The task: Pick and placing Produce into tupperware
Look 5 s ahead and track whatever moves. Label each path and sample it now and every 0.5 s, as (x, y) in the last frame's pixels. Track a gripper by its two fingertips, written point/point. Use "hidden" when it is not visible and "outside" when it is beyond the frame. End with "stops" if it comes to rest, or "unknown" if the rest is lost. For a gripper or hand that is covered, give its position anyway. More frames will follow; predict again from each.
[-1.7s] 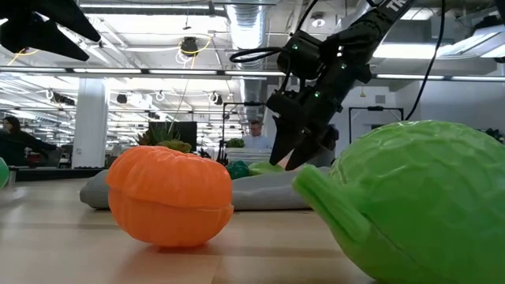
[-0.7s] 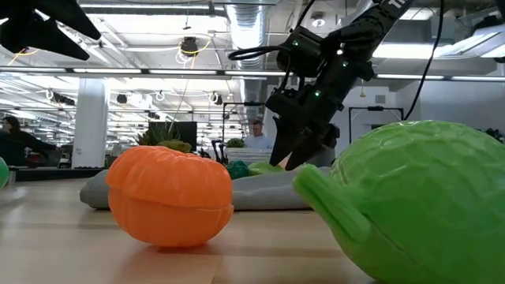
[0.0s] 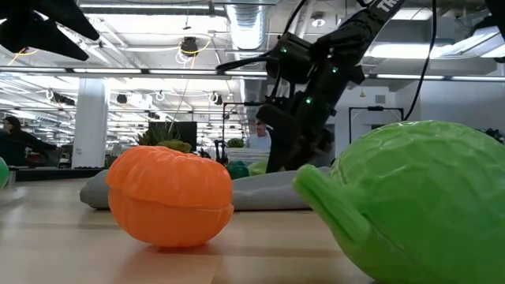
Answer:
robot's right gripper: (273, 173)/(285, 175) (279, 175)/(284, 176) (285, 171)/(285, 171) (271, 156)/(273, 157) (266, 146)/(272, 151) (267, 147)/(279, 155) (265, 154)/(279, 163) (260, 149)/(275, 160) (255, 142)/(270, 158) (255, 141)/(271, 157) (259, 145)/(282, 164)

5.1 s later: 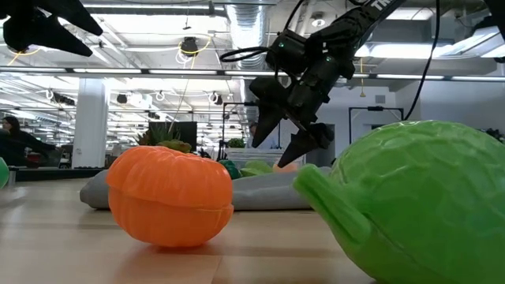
light green leafy toy vegetable: (257, 170) (257, 170) (257, 170) (255, 171) (254, 171) (254, 171) (250, 171) (245, 171) (240, 171) hidden hidden
robot's left gripper: (92, 54)/(101, 35) (92, 54)/(101, 35) (92, 54)/(101, 35) (92, 54)/(101, 35) (91, 56)/(100, 37) (91, 58)/(100, 40) (91, 58)/(100, 40) (91, 58)/(100, 39) (88, 61)/(97, 42) stops
robot's right gripper: (258, 145)/(283, 164) (259, 149)/(285, 164) (253, 144)/(279, 161) (248, 158)/(275, 172) (248, 162)/(273, 172) (248, 162)/(274, 171) (246, 161)/(273, 171) (235, 174)/(262, 182) (233, 174)/(258, 180) (218, 165)/(239, 175) (226, 153)/(244, 163)

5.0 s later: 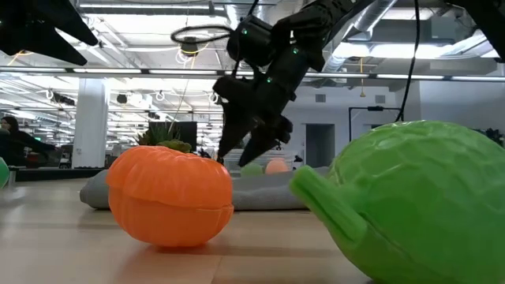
robot's left gripper: (86, 63)/(96, 46) (93, 72)/(109, 55) (123, 83)/(140, 70) (161, 116)/(184, 101) (170, 146)/(198, 132) (187, 139)/(221, 119) (201, 133)/(237, 105) (216, 123)/(249, 92) (182, 143)/(222, 120) (196, 170)/(242, 157) (192, 166)/(237, 156)
robot's right gripper: (226, 153)/(244, 163) (222, 135)/(241, 149) (237, 39)/(244, 61) outside outside outside outside outside outside outside outside

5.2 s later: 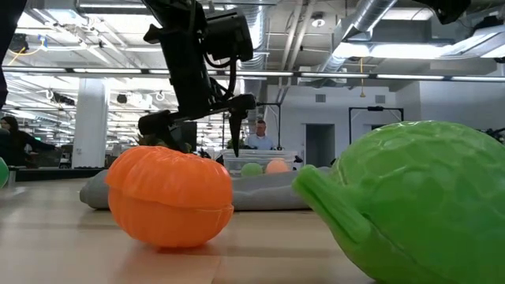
light green leafy toy vegetable: hidden hidden hidden hidden hidden hidden hidden hidden hidden (236, 164) (260, 141)
robot's left gripper: (192, 166)/(236, 156) (189, 174)/(233, 166) (193, 180)/(237, 172) (200, 178)/(243, 168) (198, 180)/(241, 171) (195, 188)/(238, 180) (199, 189)/(234, 183) (205, 188)/(233, 183) (209, 188)/(233, 183) (227, 184)/(251, 176) (261, 150)/(284, 139)

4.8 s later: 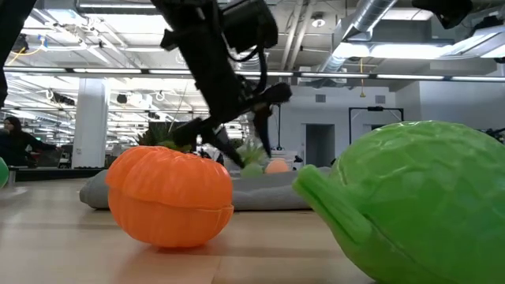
light green leafy toy vegetable: (251, 154) (273, 122) (269, 113) (255, 121) (249, 124) (249, 125) (248, 142) (244, 145) (243, 147) (241, 157) (238, 167)
robot's left gripper: (246, 168)/(269, 158) (275, 130)/(295, 120) (263, 122)/(281, 116) (250, 129)/(266, 124) (244, 132)/(259, 128) (242, 133)/(257, 129) (242, 153)/(257, 150) (239, 153)/(254, 150) (239, 153)/(255, 151) (237, 153)/(256, 151) (255, 143)/(274, 138)
robot's right gripper: outside/(413, 6) outside/(414, 9) outside/(415, 10) outside/(414, 14) outside/(412, 18) stops

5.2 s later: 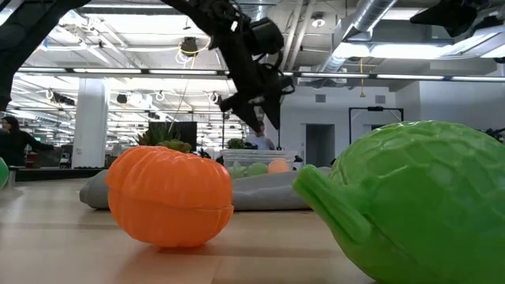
robot's left gripper: (261, 132)/(278, 128) (235, 121)/(238, 125) (220, 113)/(208, 117) (213, 102)/(199, 110) (213, 122)/(202, 127) (208, 131)/(195, 132) (207, 133)/(189, 132) (210, 143)/(192, 140) (203, 156)/(185, 155) (208, 159)/(194, 159) (207, 159)/(194, 159)
robot's right gripper: outside/(410, 22) outside/(413, 27) outside/(413, 27) (415, 35)/(407, 60) (411, 25)/(402, 53) (413, 22)/(402, 51) (414, 24)/(402, 52) stops

